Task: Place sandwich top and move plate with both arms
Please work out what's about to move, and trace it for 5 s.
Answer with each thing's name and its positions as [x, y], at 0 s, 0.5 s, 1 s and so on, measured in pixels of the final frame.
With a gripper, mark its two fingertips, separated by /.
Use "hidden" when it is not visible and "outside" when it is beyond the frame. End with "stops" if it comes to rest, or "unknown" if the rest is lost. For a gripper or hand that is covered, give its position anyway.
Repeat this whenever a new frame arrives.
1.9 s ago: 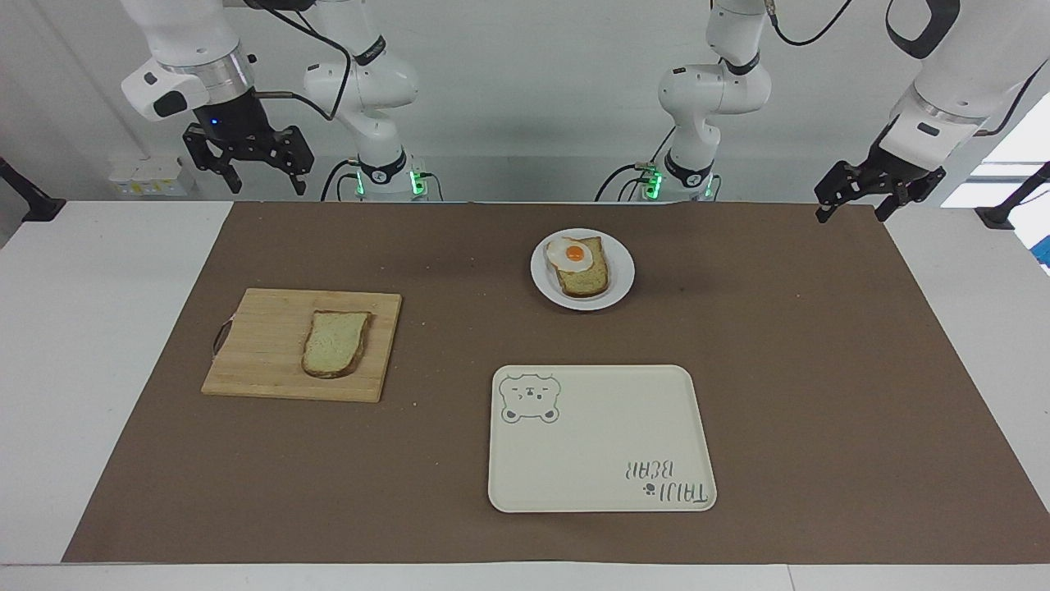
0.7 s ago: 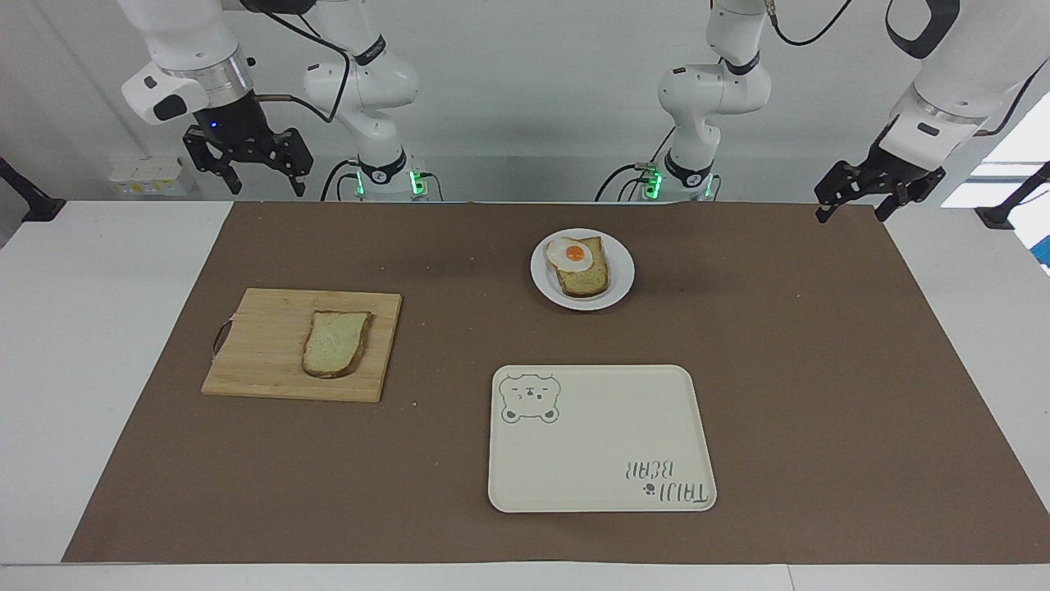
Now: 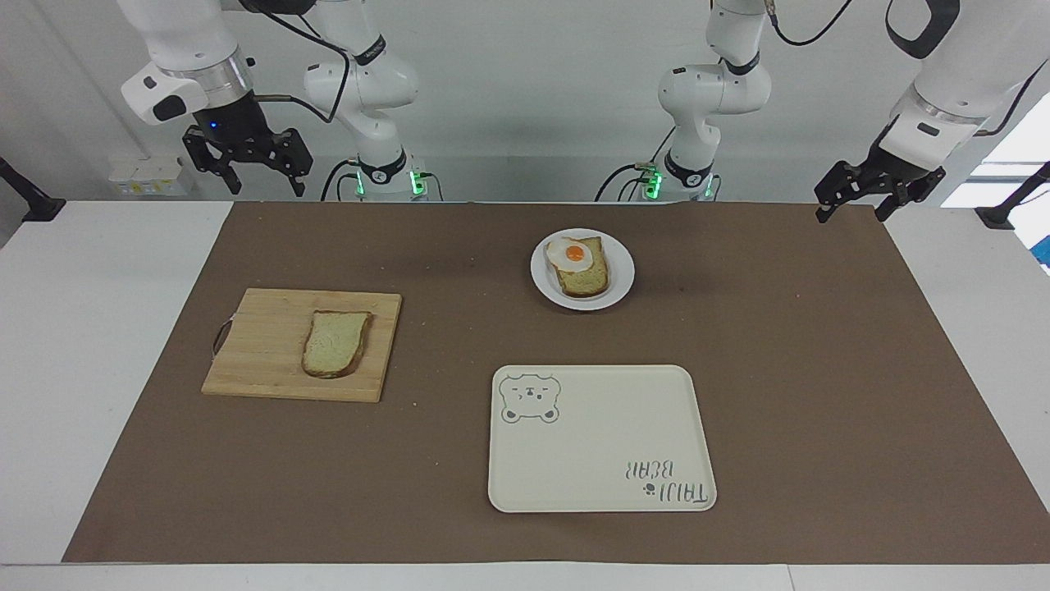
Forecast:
robot's right gripper: [239, 190]/[298, 192] [239, 190]/[298, 192] [239, 190]/[298, 192] [238, 190]/[298, 192] [237, 190]/[296, 192] [237, 190]/[297, 192] [240, 207]/[297, 209] [257, 267]/[309, 264] [279, 335]/[327, 324] [288, 358]/[333, 345] [290, 356]/[332, 343]

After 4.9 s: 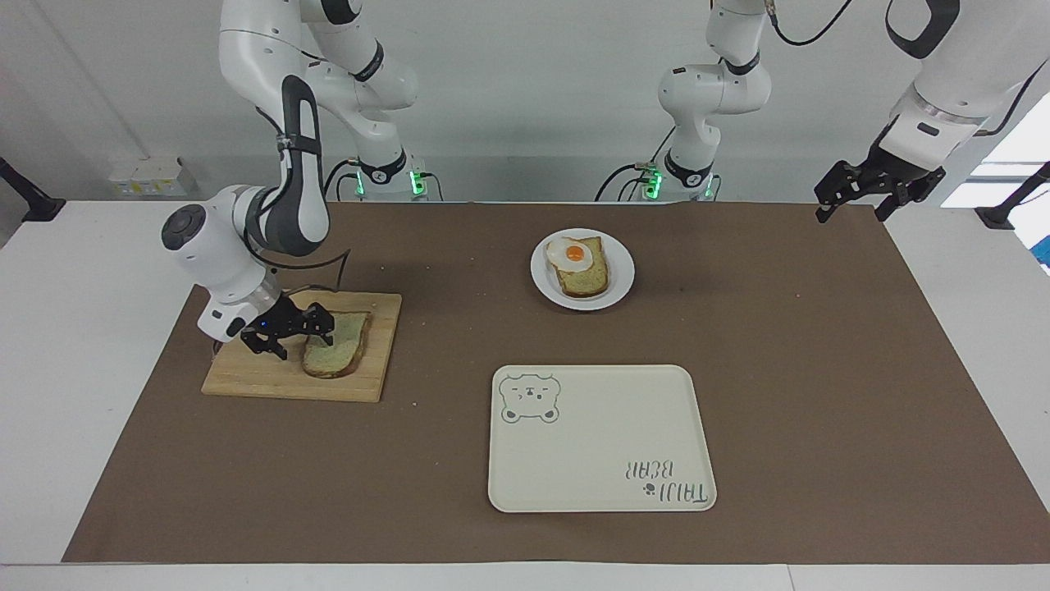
pale bread slice: [336, 343] [338, 343] [341, 342] [345, 335] [369, 312] [448, 292] [525, 271] [572, 255] [579, 261] stops
robot's left gripper: [824, 218]/[879, 216] [824, 218]/[879, 216] [824, 218]/[879, 216] [824, 218]/[879, 216] [824, 218]/[879, 216] [824, 218]/[879, 216] [824, 218]/[879, 216] [824, 218]/[879, 216] [824, 218]/[879, 216] [812, 216]/[867, 215] [749, 221]/[798, 225]
robot's right gripper: [286, 356]/[329, 343] [307, 354]/[325, 349] [312, 353]/[317, 351] [318, 345]/[322, 344] [331, 317]/[335, 316] [425, 303]/[429, 302] [499, 280]/[503, 279] [549, 262]/[552, 261] [564, 265]/[567, 264] [561, 279]/[565, 278] [543, 287]/[575, 278]

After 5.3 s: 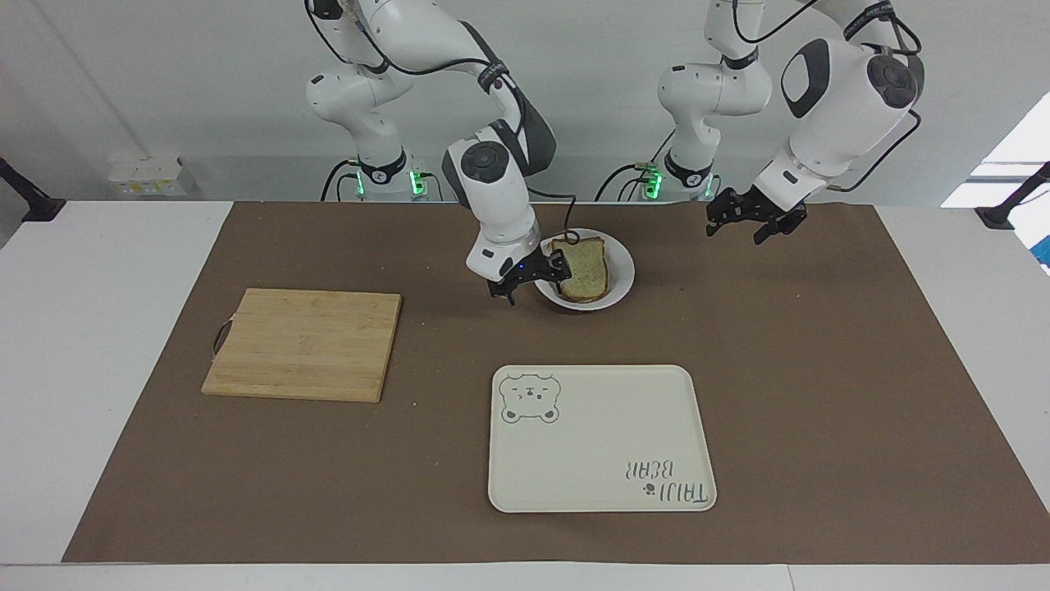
pale bread slice: [579, 269] [579, 269] [579, 269] [579, 269] [577, 269] [572, 268] [571, 270] [584, 279] [604, 286] [625, 317] [644, 355]
white round plate: [582, 269] [582, 269] [582, 269] [582, 269] [581, 269] [575, 269] [575, 271] [589, 279] [609, 286] [630, 317] [649, 355]
toasted bread slice: [581, 268] [581, 268] [581, 268] [581, 268] [579, 268] [574, 268] [573, 270] [586, 277] [606, 285] [627, 315] [646, 352]
robot's left gripper: [710, 235]/[754, 242] [669, 244]/[705, 254] [633, 262]/[658, 272] [614, 267]/[636, 275] [611, 267]/[626, 273] [600, 270]/[612, 274] [601, 275]/[605, 277] [619, 280]/[622, 281] [644, 286]/[647, 288] [663, 322]/[665, 324] [699, 352]/[702, 354]
robot's right gripper: [512, 303]/[556, 292] [438, 300]/[488, 293] [372, 278]/[426, 277] [321, 244]/[378, 242] [279, 233]/[336, 233] [256, 217]/[312, 217] [242, 184]/[300, 184] [233, 181]/[293, 185] stops

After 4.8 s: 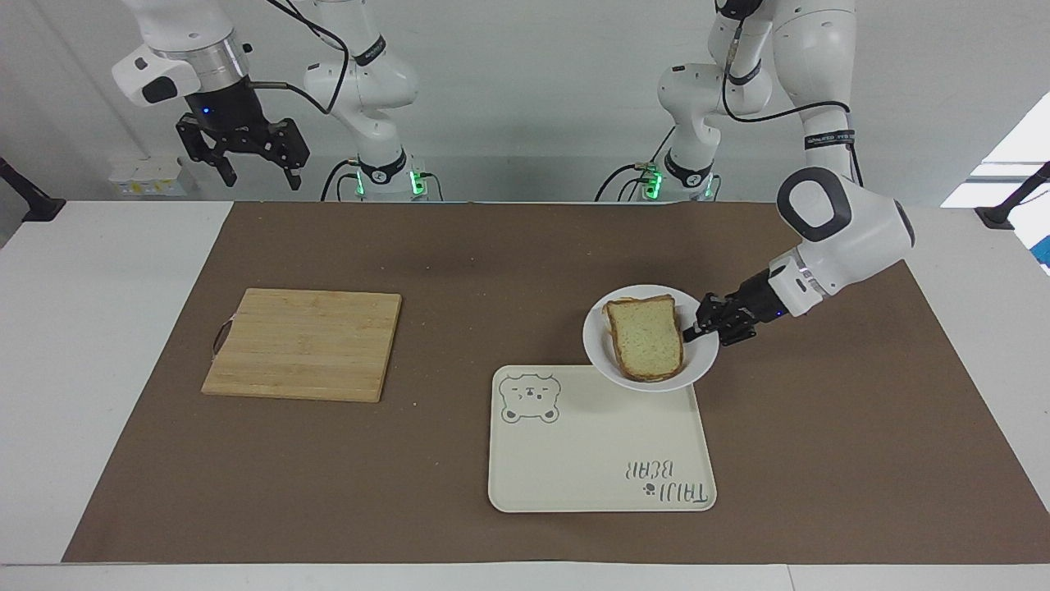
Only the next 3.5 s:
pale bread slice: [645, 338] [642, 376] [610, 418] [605, 432] stops
white round plate: [650, 338] [647, 376] [615, 416] [609, 432] stops
toasted bread slice: [646, 335] [644, 372] [612, 415] [607, 428] stops
robot's left gripper: [690, 341]/[693, 342] [686, 377]/[689, 378] [651, 423]/[655, 424] [650, 444]/[669, 449] [708, 428]/[742, 435] [760, 373]/[808, 376] [792, 286]/[848, 290] [805, 235]/[863, 239]

